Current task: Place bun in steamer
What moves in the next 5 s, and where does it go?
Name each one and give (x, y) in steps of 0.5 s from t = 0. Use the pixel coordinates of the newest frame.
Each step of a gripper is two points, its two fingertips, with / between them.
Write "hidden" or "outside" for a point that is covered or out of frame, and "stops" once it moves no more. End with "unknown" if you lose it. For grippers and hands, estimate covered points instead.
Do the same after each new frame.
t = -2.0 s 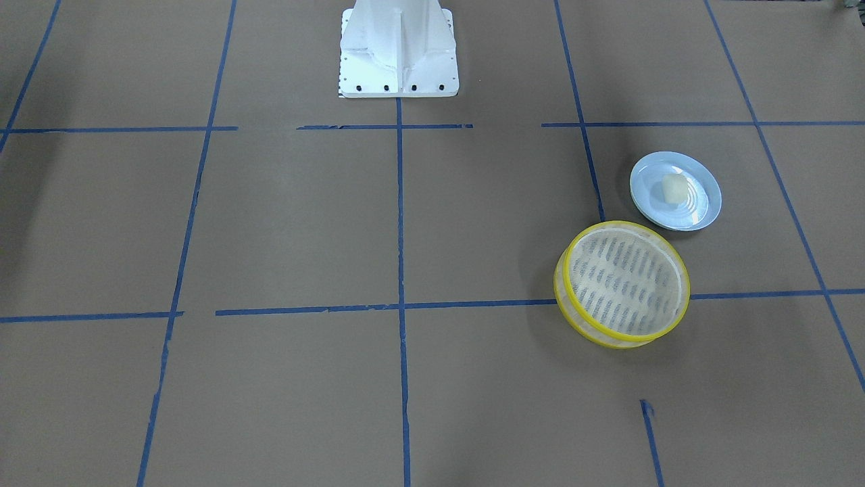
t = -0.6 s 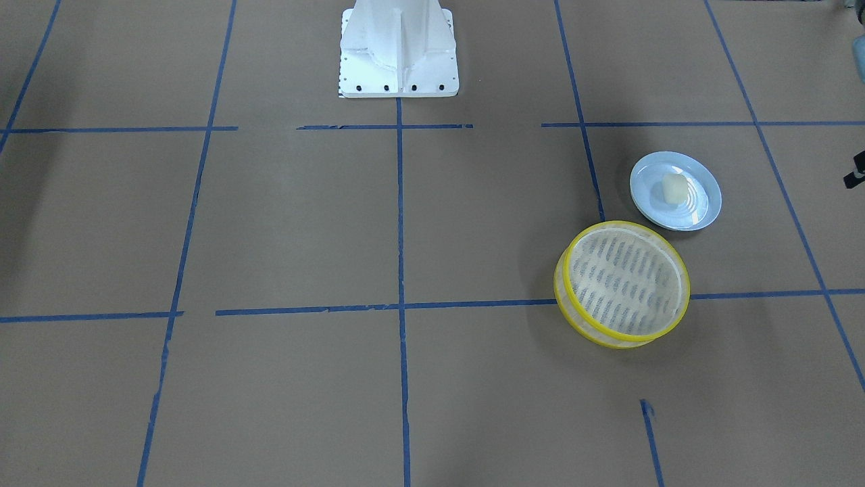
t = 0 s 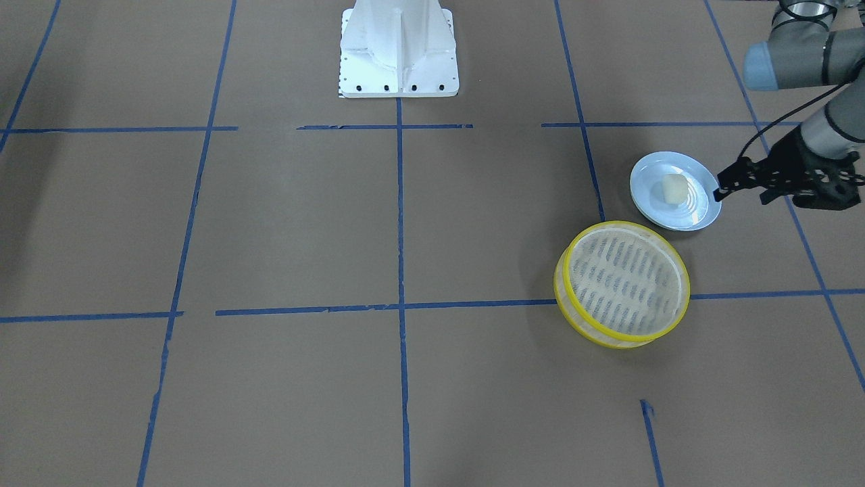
white bun: (673, 189) (673, 189) (673, 189) (673, 189) (673, 189) (675, 192) (669, 204) (663, 216) (654, 231) (636, 259) (625, 274)
robot's left gripper: (760, 200)/(717, 198) (697, 183)/(657, 182) (695, 179)/(656, 178) (693, 186)/(655, 186) (688, 189)/(655, 189) (681, 190)/(659, 190) (673, 189)/(662, 188) (671, 201)/(659, 201) (644, 252)/(631, 252) (630, 270)/(618, 270) (627, 271)/(614, 271)

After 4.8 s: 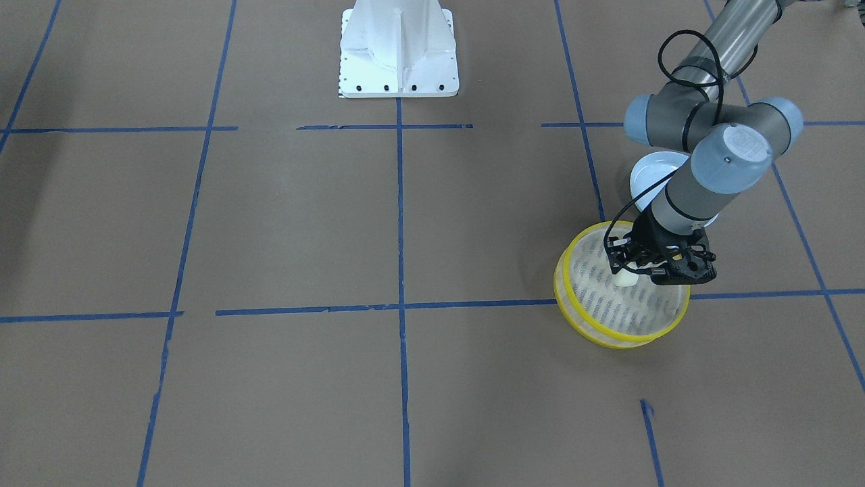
robot's left gripper: (628, 270)/(615, 271) (626, 274)/(612, 275) (625, 277)/(610, 278) (626, 277)/(609, 277) (642, 276)/(605, 277) (722, 274)/(672, 274) outside/(839, 225) outside outside outside outside

